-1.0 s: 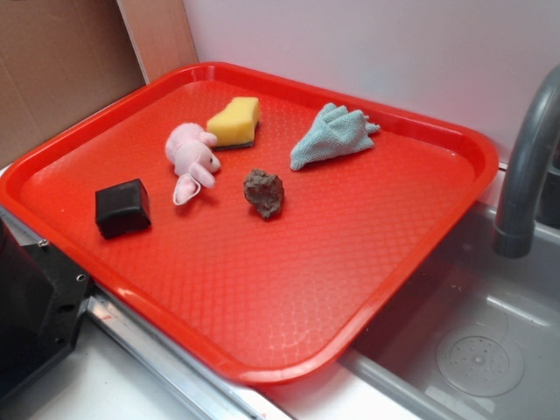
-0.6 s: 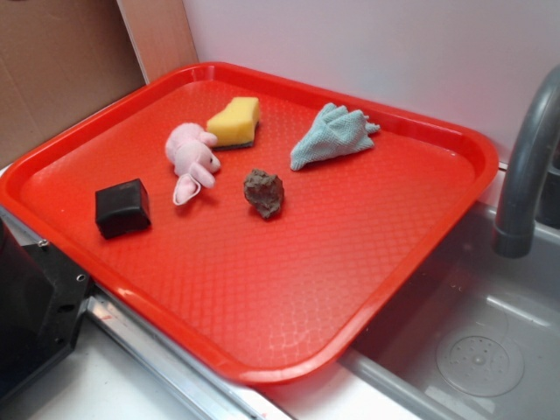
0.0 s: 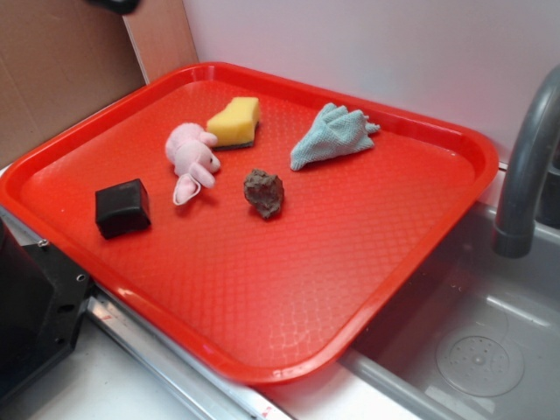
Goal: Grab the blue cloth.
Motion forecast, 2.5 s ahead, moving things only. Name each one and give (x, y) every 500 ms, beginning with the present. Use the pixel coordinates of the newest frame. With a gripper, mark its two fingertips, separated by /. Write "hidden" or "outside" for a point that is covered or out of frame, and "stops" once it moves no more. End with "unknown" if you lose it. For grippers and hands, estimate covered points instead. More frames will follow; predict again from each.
robot's right gripper: outside/(141, 12) (194, 31)/(251, 47) (265, 59)/(316, 85) (304, 91)/(349, 126) (318, 124)/(359, 158) (328, 133)/(351, 150)

